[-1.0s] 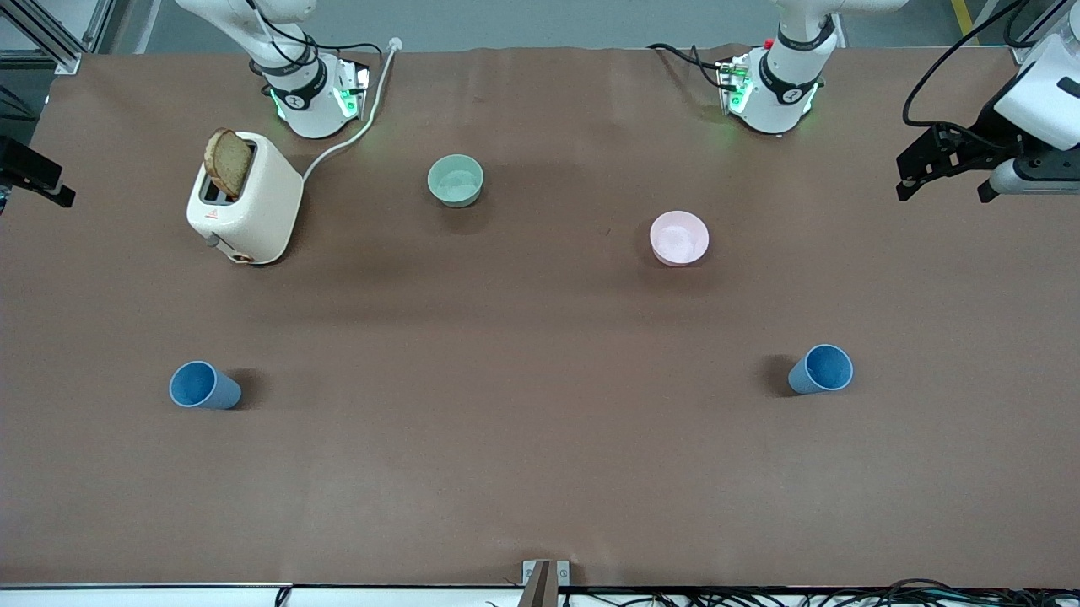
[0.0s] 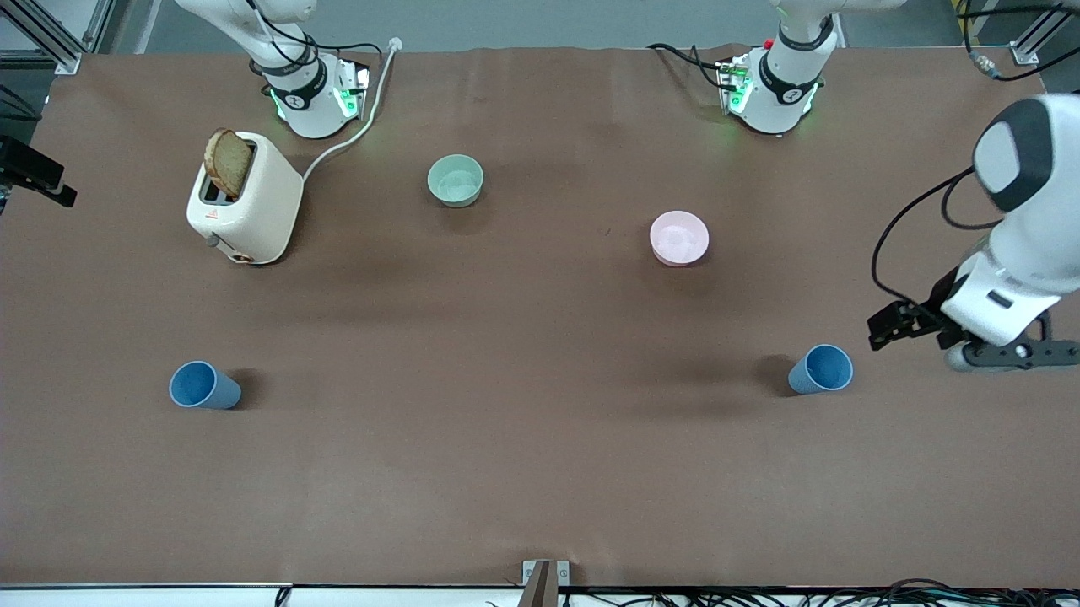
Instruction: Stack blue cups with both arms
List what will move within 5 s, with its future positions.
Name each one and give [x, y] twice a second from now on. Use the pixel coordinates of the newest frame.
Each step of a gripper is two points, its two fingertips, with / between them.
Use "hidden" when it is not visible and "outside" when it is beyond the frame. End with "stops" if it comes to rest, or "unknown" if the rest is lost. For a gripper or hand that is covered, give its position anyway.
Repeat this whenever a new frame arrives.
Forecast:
blue cup: [820, 369] [820, 369] [820, 369] [819, 367] [802, 366] [754, 364] [639, 336] [568, 314] [549, 310] stops
blue cup: [204, 386] [204, 386] [204, 386] [204, 386] [204, 386] [204, 386] [204, 386] [204, 386] [204, 386] [232, 373] [321, 328]
robot's left gripper: [877, 343]/[940, 342] [850, 370]/[905, 369] [827, 369]/[876, 369] [833, 366]/[848, 366] [839, 375]/[842, 375] [793, 373]/[796, 372] [650, 332]/[653, 331] [579, 306]/[582, 306] [565, 307]/[568, 307] [552, 314]/[576, 310] [661, 312]/[719, 298]
robot's right gripper: outside/[72, 200] outside/[73, 200] outside/[73, 200] [0, 198]/[74, 200] [1, 207]/[74, 210] [59, 296]/[119, 301] [116, 346]/[166, 351] [156, 372]/[193, 376] [176, 382]/[185, 383] [196, 377]/[198, 377] [294, 326]/[296, 327]

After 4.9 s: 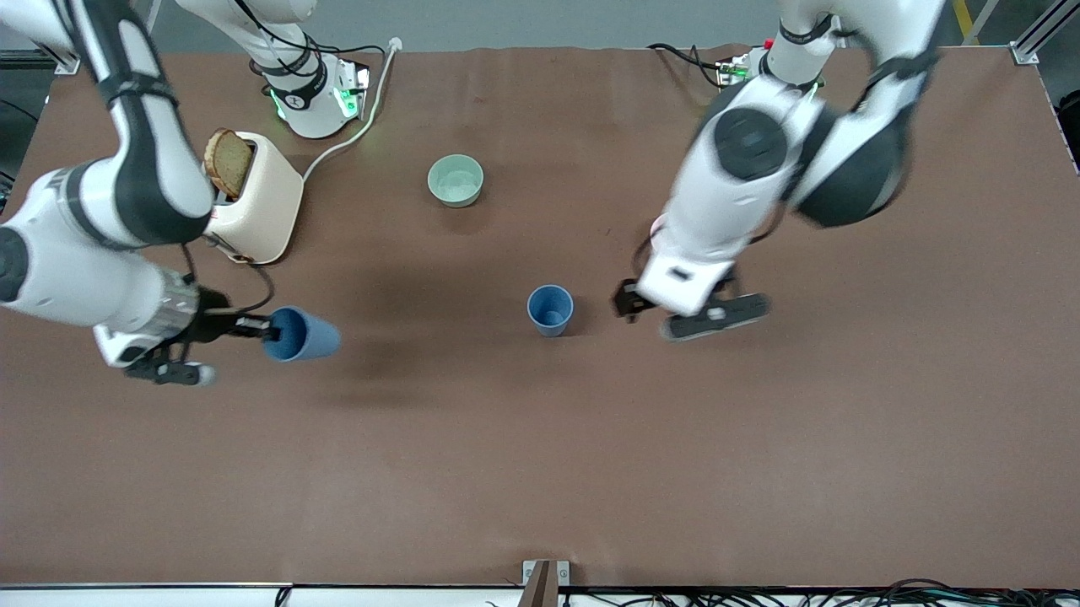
blue cup: [300, 336] [448, 282] [520, 288] [544, 292] [547, 294] [548, 305] stops
robot's left gripper: [632, 316]/[688, 302] [828, 265]/[902, 260] [885, 216]/[961, 219] [885, 201]/[961, 203] [886, 199]/[960, 201] [886, 198]/[961, 200] [884, 200]/[958, 201] [892, 201]/[967, 202] [906, 201]/[981, 201] stops
robot's right gripper: [273, 335]/[275, 335] [427, 279]/[429, 279] [501, 288]/[504, 288] [521, 287]/[524, 287] [523, 290]/[526, 290] [524, 296]/[535, 297] [479, 312]/[512, 318] [365, 300]/[418, 318] [209, 307]/[268, 324] [63, 250]/[132, 262] [18, 209]/[89, 213]

